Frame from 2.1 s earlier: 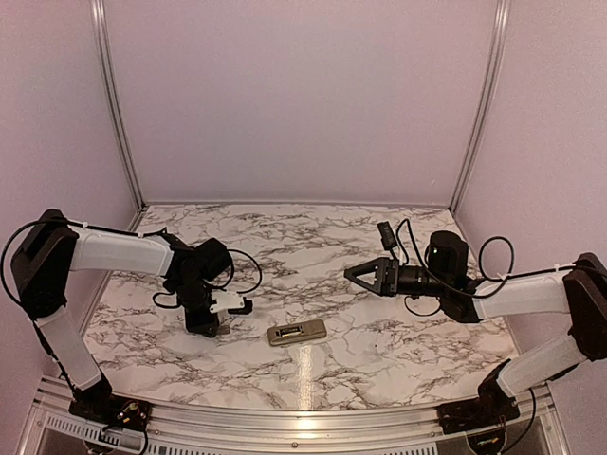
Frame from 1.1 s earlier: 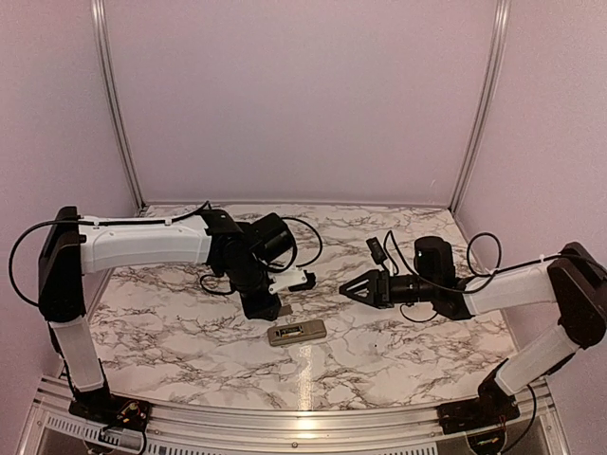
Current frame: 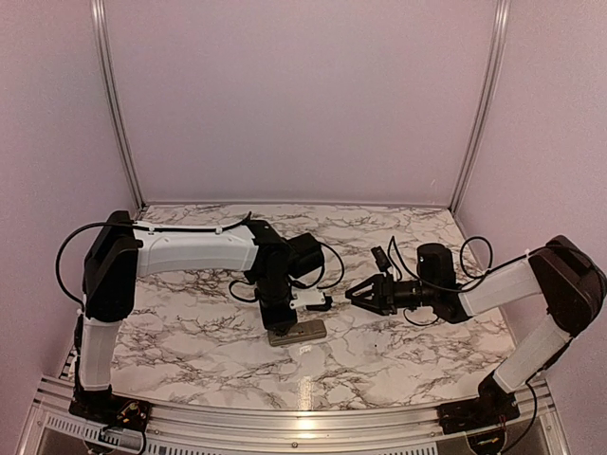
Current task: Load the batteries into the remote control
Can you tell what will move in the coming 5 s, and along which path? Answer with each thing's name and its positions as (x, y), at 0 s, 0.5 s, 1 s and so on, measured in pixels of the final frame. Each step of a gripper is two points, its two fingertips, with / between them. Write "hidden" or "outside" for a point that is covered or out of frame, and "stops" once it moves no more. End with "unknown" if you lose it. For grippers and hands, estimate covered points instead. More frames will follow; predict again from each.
left gripper: (283, 336)/(281, 326) (284, 337)/(282, 327) (283, 337)/(282, 328) (283, 336)/(282, 327) (285, 324)/(286, 313) (261, 306)/(265, 296) (239, 299)/(242, 292) (257, 308)/(257, 304) (271, 322)/(271, 318) (274, 321)/(274, 317) (277, 327)/(277, 323)
right gripper: (345, 296)/(346, 292) (346, 296)/(347, 292) (346, 296)/(347, 293) (346, 296)/(347, 293) (347, 295)/(348, 292) (325, 295)/(326, 291) (292, 303)/(293, 299) (273, 323)/(273, 319) (275, 327)/(275, 323) stops

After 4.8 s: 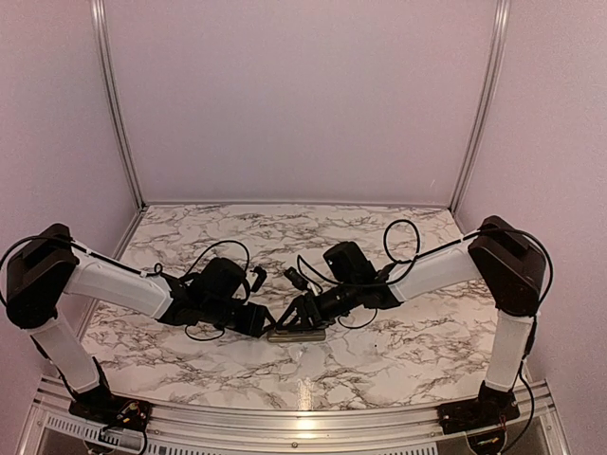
left gripper: (276, 326)/(276, 322) (279, 330)/(279, 326) (279, 325)/(279, 321) (280, 323)/(280, 320) (280, 327)/(280, 324) (280, 328)/(280, 325) (279, 329)/(279, 325) (276, 324)/(274, 319) (266, 286)/(245, 270) (283, 295)/(262, 278) (296, 336)/(289, 319)
right gripper: (276, 328)/(276, 324) (276, 329)/(276, 325) (277, 330)/(277, 326) (277, 331)/(277, 327) (277, 331)/(277, 327) (277, 331)/(277, 327) (277, 330)/(277, 327) (280, 324)/(282, 319) (297, 285)/(308, 272) (329, 256)/(352, 241) (365, 252)/(392, 238)

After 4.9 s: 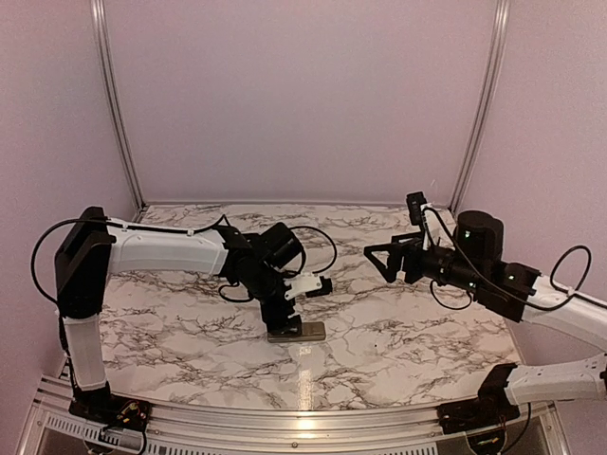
remote control: (296, 332) (296, 332) (298, 323) (309, 273) (302, 252) (298, 239) (297, 238) (298, 238) (308, 254) (308, 277) (303, 282)
gray battery cover: (288, 329) (288, 329) (290, 320) (301, 275) (296, 256) (292, 244) (291, 244) (290, 245) hidden hidden hidden
left gripper: (297, 335)/(289, 318) (289, 345)/(287, 325) (290, 335)/(288, 318) (301, 290)/(291, 276) (296, 274)/(291, 251) (292, 264)/(291, 235) (294, 263)/(291, 234) (293, 259)/(287, 231) (278, 246)/(257, 225) (282, 273)/(265, 261) (307, 288)/(294, 280)
right gripper: (364, 251)/(392, 238) (371, 256)/(394, 240) (372, 263)/(391, 243) (361, 265)/(377, 242) (336, 254)/(341, 219) (312, 247)/(315, 206) (299, 239)/(310, 207) (288, 232)/(305, 211) (297, 241)/(311, 231) (294, 263)/(309, 253) (291, 265)/(306, 255)

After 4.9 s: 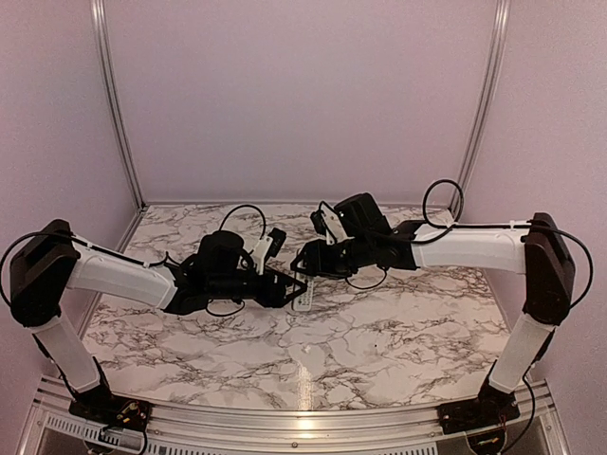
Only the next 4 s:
remote control: (303, 282) (302, 284) (299, 289) (296, 298) (295, 304) (292, 307) stops
left gripper: (307, 288)/(294, 280) (305, 288)/(295, 281) (302, 290)/(294, 285) (299, 298)/(291, 292) (299, 302)/(290, 296) (298, 302)/(288, 296) (283, 284)/(277, 278) (262, 265)/(259, 260) (214, 246)/(211, 241)
right gripper: (290, 266)/(305, 256) (293, 256)/(312, 247) (301, 250)/(322, 242) (311, 256)/(331, 245) (310, 264)/(332, 252) (308, 271)/(331, 259) (315, 266)/(337, 254) (327, 261)/(348, 250) (362, 261)/(382, 250)

